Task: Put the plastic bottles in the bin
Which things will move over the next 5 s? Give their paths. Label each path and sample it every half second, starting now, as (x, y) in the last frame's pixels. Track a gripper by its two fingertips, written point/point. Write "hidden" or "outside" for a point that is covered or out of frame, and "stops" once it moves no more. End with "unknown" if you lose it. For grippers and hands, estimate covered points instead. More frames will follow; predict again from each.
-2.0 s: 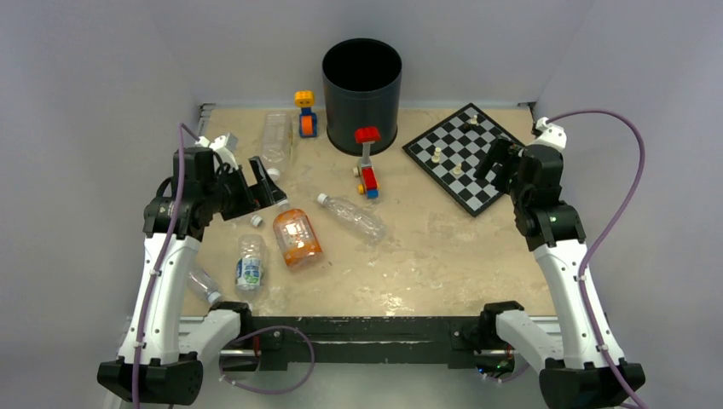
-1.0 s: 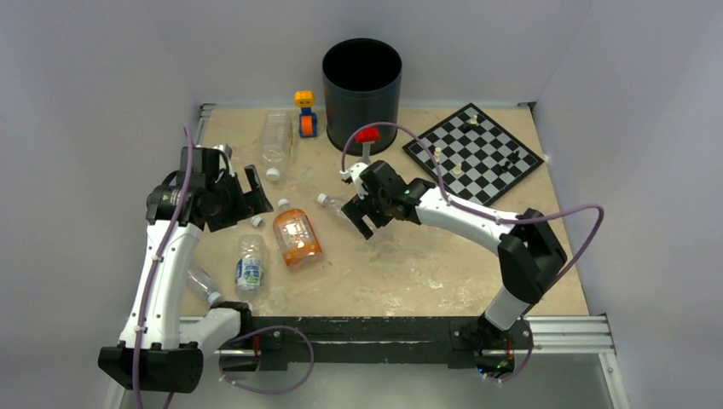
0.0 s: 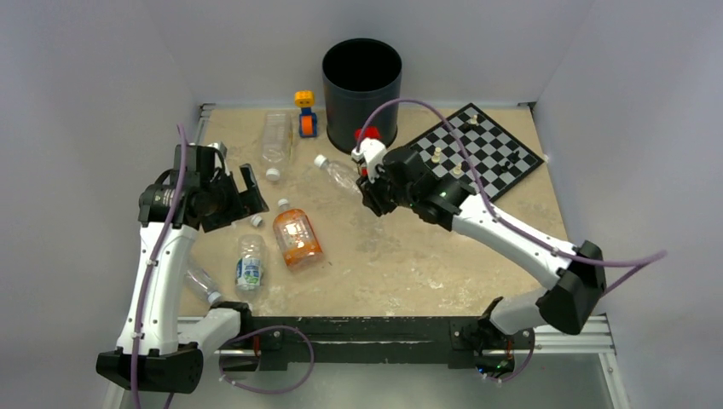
clear plastic bottle: (350, 182) (349, 80) (360, 53) (365, 77) hidden hidden hidden hidden hidden hidden hidden
clear bottle with bluish neck: (198, 280) (198, 280) (198, 280) (198, 280) hidden hidden (202, 272) (199, 259) (248, 173) (301, 84) (343, 26)
robot's left gripper: (232, 221)/(267, 208) (229, 220)/(264, 206) (226, 225)/(262, 212) (213, 233)/(250, 216) (178, 276)/(207, 256) (186, 279)/(208, 258) (189, 281)/(201, 267) (187, 266)/(196, 255) (202, 107)/(217, 99) (301, 44)/(315, 43) (337, 27)/(349, 26)
robot's right gripper: (366, 200)/(375, 191) (372, 84)/(384, 78) (360, 63)/(377, 59) (364, 52)/(399, 46) (384, 96)/(418, 88) (396, 105)/(431, 97) (395, 114)/(429, 106) (396, 116)/(430, 108) (408, 115)/(443, 108) (437, 121)/(477, 115) (440, 132)/(480, 129)

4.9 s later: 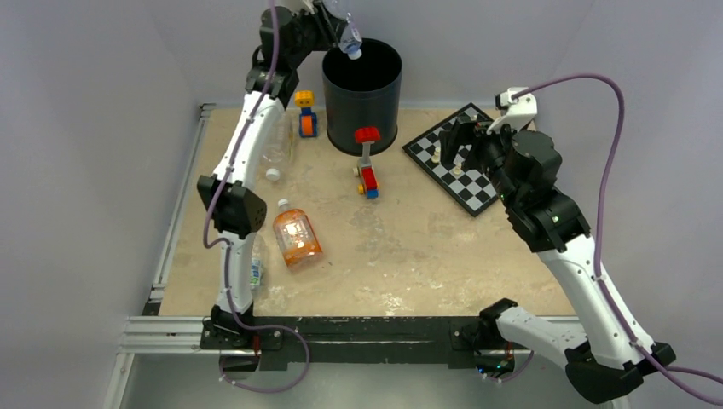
clear plastic bottle: hidden hidden hidden (229, 202) (233, 198) (238, 198) (247, 173) (289, 55) (337, 38) (351, 67) (352, 78)
robot's left gripper: (333, 22)/(345, 21) (322, 63)/(353, 61) (221, 163)/(256, 147) (223, 234)/(254, 218) (223, 204)/(247, 185) (229, 201)/(249, 187) (231, 183)/(244, 174) (248, 29)/(265, 22) (331, 22)/(345, 19) (322, 46)/(352, 40) (243, 160)/(281, 153)
robot's right gripper: (442, 132)/(482, 128) (433, 132)/(473, 129) (422, 144)/(458, 140) (426, 153)/(460, 149) (434, 168)/(470, 163) (434, 169)/(470, 164) (434, 168)/(469, 164) (429, 167)/(464, 163) (424, 167)/(459, 163) (418, 165)/(453, 161) (421, 163)/(455, 159)

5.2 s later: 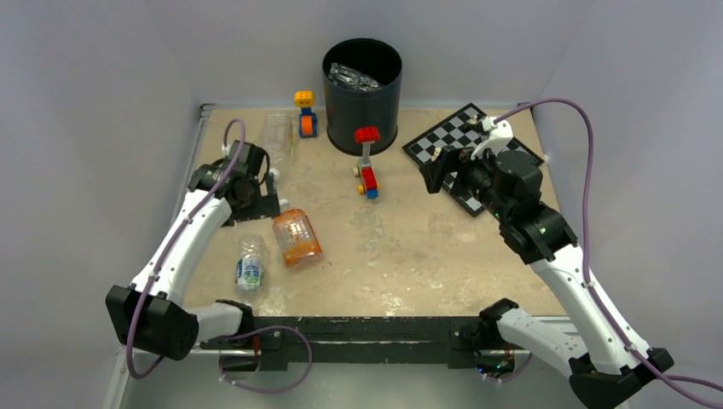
clear plastic bottle: (354, 78) (354, 78) (354, 78) (354, 78) (354, 78) (354, 79) (354, 79) (354, 79) (353, 83) (350, 99) (347, 101)
bottle with blue-green label: (250, 269) (250, 269) (250, 225) (262, 147) (332, 15) (362, 42) (378, 68) (378, 68) (378, 73) (377, 95) (375, 96)
black round bin: (361, 96) (361, 96) (361, 96) (361, 96) (361, 96) (361, 96) (361, 96) (362, 96) (362, 101) (360, 119) (357, 120)
colourful toy block vehicle: (366, 167) (366, 167) (366, 167) (366, 167) (366, 167) (366, 167) (366, 167) (366, 167) (367, 171) (369, 187) (369, 189)
robot's left gripper: (235, 223)/(271, 216) (231, 262)/(266, 250) (242, 264)/(264, 255) (234, 113)/(255, 104) outside (352, 64)/(380, 65) (329, 29)/(363, 31) (298, 67)/(325, 58) (323, 76)/(326, 75) (314, 88)/(316, 88) (275, 79)/(309, 69)

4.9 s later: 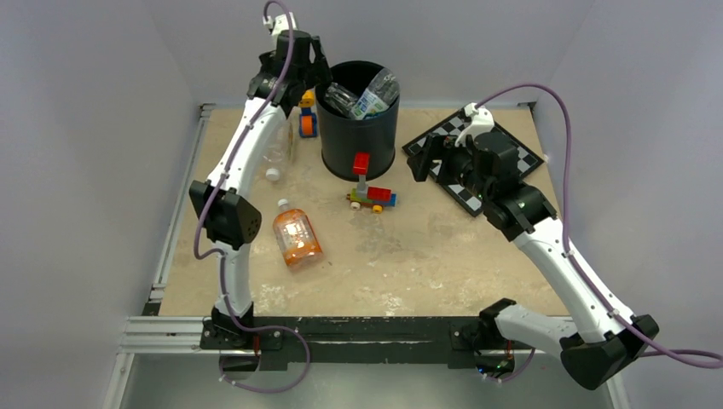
large clear square bottle: (276, 145) (276, 145) (276, 145) (276, 144) (281, 133) (314, 75) (348, 26) (352, 57) (355, 79) stops
robot's left gripper: (288, 80)/(321, 70) (240, 133)/(273, 126) (260, 138)/(291, 137) (259, 136)/(289, 135) (265, 148)/(290, 147) (256, 97)/(283, 93) (328, 26)/(354, 28) (334, 78)/(358, 81) (323, 70)/(353, 75) (341, 45)/(347, 45) (340, 88)/(340, 88)

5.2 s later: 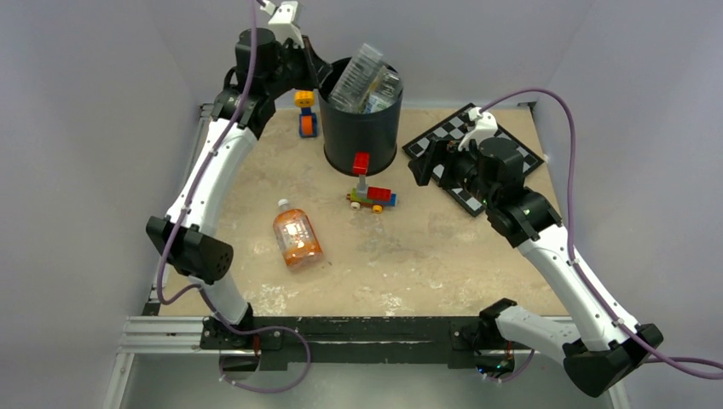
large clear square bottle: (355, 78) (355, 78) (355, 78) (355, 78) (355, 78) (355, 78) (356, 78) (357, 75) (359, 69) (361, 64) (363, 64)
orange plastic bottle: (296, 235) (296, 235) (296, 235) (296, 235) (294, 227) (294, 152) (320, 59) (351, 77) (346, 81) (340, 86) (341, 90)
robot's left gripper: (331, 67)/(331, 67) (297, 144)/(305, 143) (261, 222)/(293, 210) (264, 223)/(292, 209) (278, 215)/(288, 211) (267, 112)/(277, 108) outside (336, 36)/(345, 35) (332, 38)/(342, 38) (324, 48)/(335, 49) (328, 61)/(344, 64)
robot's right gripper: (410, 162)/(443, 160) (412, 162)/(444, 160) (411, 165)/(443, 162) (418, 170)/(449, 167) stops

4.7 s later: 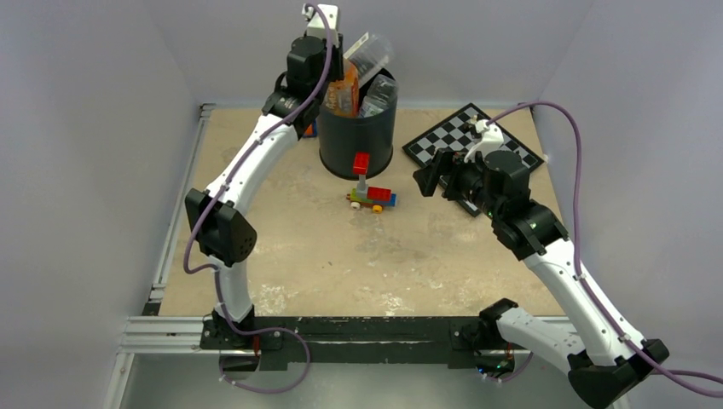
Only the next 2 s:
robot's left gripper: (328, 51)/(339, 52) (320, 71)/(354, 76) (284, 62)/(325, 65) (255, 170)/(294, 172) (262, 222)/(298, 218)
robot's right gripper: (415, 173)/(447, 171) (415, 172)/(447, 171) (426, 163)/(461, 163) (455, 160)/(493, 164) (459, 166)/(499, 171)

